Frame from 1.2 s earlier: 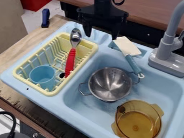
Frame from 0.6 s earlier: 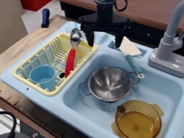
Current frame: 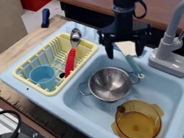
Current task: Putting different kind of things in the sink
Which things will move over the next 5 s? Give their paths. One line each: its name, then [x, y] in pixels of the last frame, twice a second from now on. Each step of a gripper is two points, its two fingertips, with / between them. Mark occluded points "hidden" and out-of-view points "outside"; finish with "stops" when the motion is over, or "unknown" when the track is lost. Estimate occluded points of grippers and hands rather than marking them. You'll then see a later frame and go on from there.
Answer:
toy cleaver with teal handle: [129, 54] [129, 54] [129, 54] [129, 54] [128, 53] [123, 50] [115, 59] [118, 83] [120, 93] [123, 101] [125, 103]
black robot gripper: [111, 58]/[139, 56] [117, 66]/[144, 63] [119, 69]/[144, 66] [122, 71]/[143, 69] [124, 73]/[137, 72] [115, 72]/[125, 72] [91, 76]/[100, 80] [82, 90]/[85, 98] [86, 92]/[87, 100] [92, 92]/[91, 101] [94, 90]/[91, 100]

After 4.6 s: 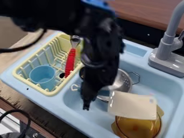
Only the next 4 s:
toy cleaver with teal handle: [123, 102] [125, 103] [122, 106] [124, 112] [125, 114] stops
black robot gripper: [93, 92]/[91, 101] [94, 90]/[91, 99] [92, 89]/[87, 100] [92, 82]/[87, 104] [98, 74]/[101, 97] [101, 62]/[119, 79] [94, 53]/[122, 59] [87, 46]/[114, 47] [91, 39]/[117, 38]

